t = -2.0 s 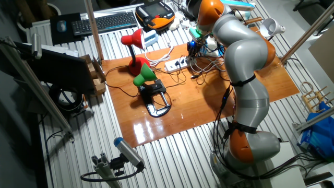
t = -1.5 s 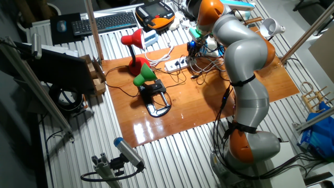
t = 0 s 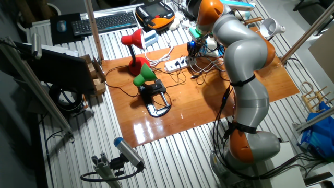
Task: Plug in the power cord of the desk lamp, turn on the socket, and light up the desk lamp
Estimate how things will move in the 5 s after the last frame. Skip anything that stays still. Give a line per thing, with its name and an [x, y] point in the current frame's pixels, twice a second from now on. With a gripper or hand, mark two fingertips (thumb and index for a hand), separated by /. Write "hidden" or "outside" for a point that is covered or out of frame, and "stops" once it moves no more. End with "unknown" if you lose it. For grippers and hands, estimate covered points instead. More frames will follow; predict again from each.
blue and white desk lamp: [221, 32] [221, 32] [221, 32] [221, 32] [221, 32] [221, 32] [221, 32] [221, 32] [221, 32] [219, 32] [214, 31]
human hand: outside outside outside outside outside outside outside [199, 11]/[198, 17] [203, 15]/[201, 21] [209, 21]/[208, 27] [208, 22]/[206, 28]
gripper: [188, 58]/[189, 60] [188, 58]/[189, 60] [188, 58]/[190, 60] [188, 58]/[189, 60] [188, 59]/[189, 60] [188, 59]/[189, 60] [188, 57]/[190, 59] [191, 54]/[192, 56] [191, 54]/[192, 56] [194, 53]/[195, 54] [194, 54]/[196, 56]

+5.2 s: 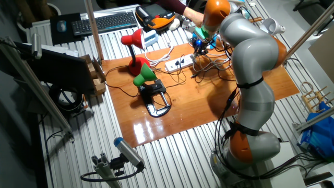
white power plug: [195, 57] [194, 57] [192, 58] [189, 58] stops
gripper: [194, 54]/[196, 56] [194, 54]/[195, 56] [192, 54]/[193, 56] [189, 56]/[190, 58] stops

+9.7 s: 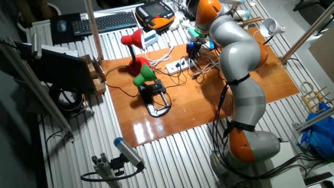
gripper: [188, 61]/[189, 62] [188, 61]/[189, 62] [188, 61]/[189, 62] [188, 61]/[189, 63] [187, 61]/[189, 63] [186, 58]/[191, 64] [187, 56]/[192, 63] [188, 56]/[193, 61] [189, 54]/[194, 58] [191, 54]/[193, 56] [192, 54]/[192, 54]

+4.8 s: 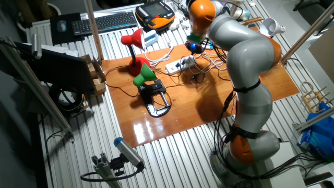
gripper: [192, 55]/[192, 55] [190, 53]/[190, 53] [188, 53]/[188, 53] [187, 54]/[187, 54] [187, 54]/[187, 54] [187, 55]/[187, 55] [186, 56]/[186, 56] [186, 58]/[186, 58] stops

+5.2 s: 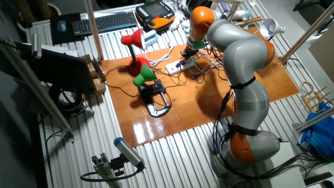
gripper: [186, 59]/[186, 59] [187, 55]/[187, 55] [193, 49]/[193, 49] [198, 44]/[198, 44] stops

